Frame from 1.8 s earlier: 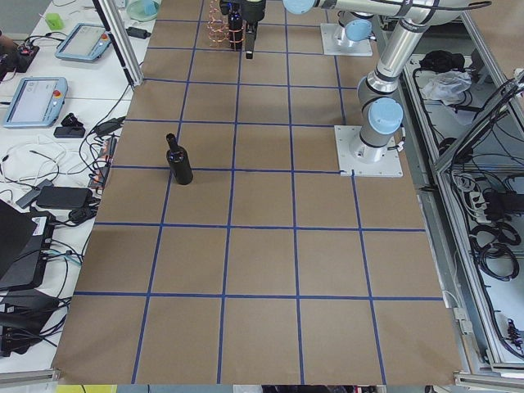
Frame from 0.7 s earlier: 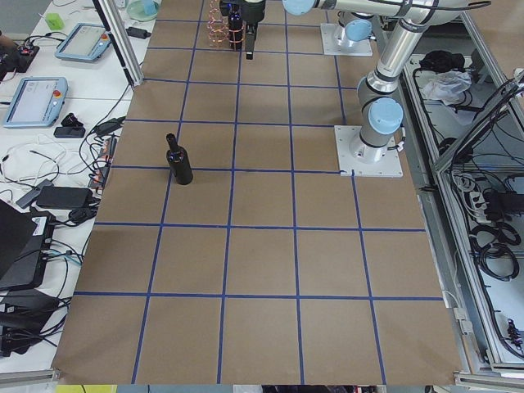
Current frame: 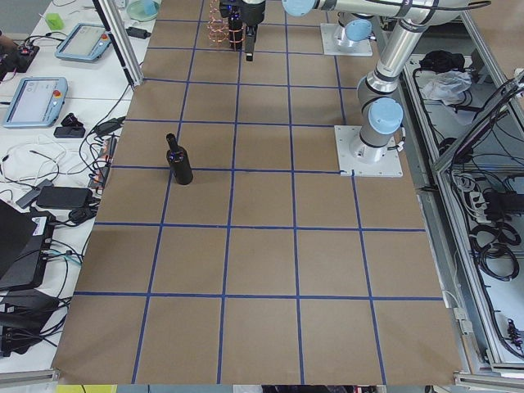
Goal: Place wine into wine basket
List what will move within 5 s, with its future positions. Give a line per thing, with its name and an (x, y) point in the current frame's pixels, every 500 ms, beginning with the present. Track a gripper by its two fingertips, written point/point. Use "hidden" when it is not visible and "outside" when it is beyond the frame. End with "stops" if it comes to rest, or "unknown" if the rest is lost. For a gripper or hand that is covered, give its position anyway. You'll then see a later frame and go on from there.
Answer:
dark wine bottle: (179, 162) (179, 162) (179, 162) (179, 162) (179, 162) (179, 162) (179, 162) (179, 162) (179, 162) (180, 161) (187, 136)
robot's left gripper: (249, 61)/(252, 45) (239, 79)/(242, 61) (216, 109)/(221, 89) (193, 130)/(200, 110) (180, 148)/(188, 128) (172, 153)/(180, 133) (172, 154)/(178, 138) (169, 153)/(173, 141) (168, 153)/(173, 142) (173, 152)/(175, 145) (173, 140)/(176, 132)

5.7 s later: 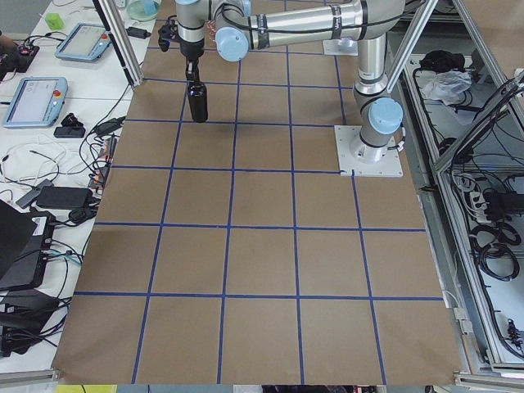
dark wine bottle: (196, 98) (215, 86) (234, 74) (246, 69) (250, 71) stops
robot's left gripper: (193, 86)/(194, 79) (218, 61)/(218, 55) (236, 54)/(237, 49) (244, 56)/(245, 50) (248, 59)/(249, 54) (248, 61)/(249, 56) (248, 54)/(251, 40) (233, 47)/(235, 30) (224, 57)/(225, 39) (223, 75)/(225, 57) (230, 77)/(231, 58)
robot's right gripper: outside outside outside outside outside outside outside outside outside (242, 15)/(246, 2) (245, 44)/(249, 30)

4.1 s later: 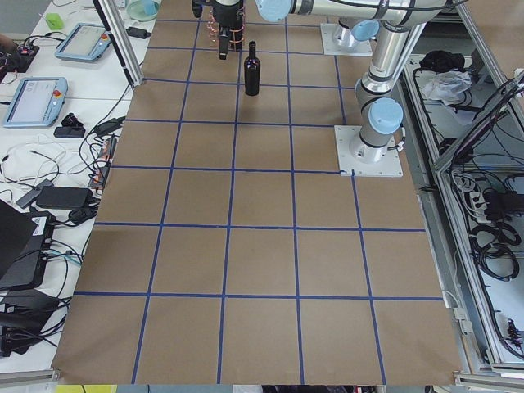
dark wine bottle: (252, 72) (252, 72) (252, 72) (252, 72) (252, 72) (253, 57) (254, 38) (259, 18) hidden hidden hidden
robot's left gripper: (223, 60)/(224, 41) (224, 76)/(225, 58) (230, 77)/(231, 59) (234, 78)/(236, 60) (235, 78)/(236, 59) (236, 77)/(237, 59) (237, 77)/(238, 59) (238, 72)/(240, 54) (239, 67)/(241, 50) (242, 64)/(243, 47) (242, 64)/(243, 47)
robot's right gripper: outside (242, 19)/(246, 5) (246, 46)/(249, 32) (250, 56)/(253, 42) (249, 54)/(251, 45) (248, 47)/(249, 42) (249, 18)/(249, 13) outside outside outside outside

